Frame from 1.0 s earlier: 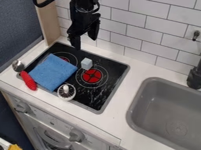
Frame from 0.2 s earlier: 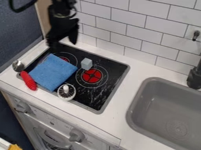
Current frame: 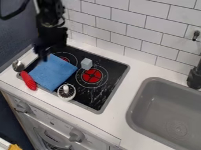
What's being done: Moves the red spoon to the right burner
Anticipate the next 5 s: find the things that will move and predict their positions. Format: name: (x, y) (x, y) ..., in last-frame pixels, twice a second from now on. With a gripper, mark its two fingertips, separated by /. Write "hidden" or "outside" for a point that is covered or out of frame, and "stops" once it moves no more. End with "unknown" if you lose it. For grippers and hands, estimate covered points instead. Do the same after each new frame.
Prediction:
metal spoon with red handle: (25, 76) (25, 76) (25, 76) (25, 76) (25, 75) (26, 74) (29, 71) (35, 62) (62, 67) (90, 77) (97, 76)
black robot gripper: (43, 61)/(63, 50) (18, 71)/(39, 62) (14, 79)/(34, 72) (15, 83)/(35, 76) (20, 81)/(33, 77) (23, 80)/(32, 76) (25, 77)/(35, 73) (31, 67)/(42, 63) (58, 74)/(69, 69) (86, 83)/(97, 78) (93, 82)/(104, 78)

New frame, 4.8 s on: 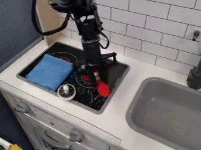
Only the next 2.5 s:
metal spoon with red handle: (98, 80) (96, 72) (92, 65) (85, 58) (79, 53) (72, 48)
light blue-grey cube: (86, 64) (83, 62) (77, 58) (71, 55) (67, 54) (66, 54)
black robot gripper: (94, 86)/(105, 81) (93, 77)/(102, 73) (89, 70)/(97, 66) (83, 63)/(92, 59) (77, 57)/(85, 53) (70, 51)/(77, 47)

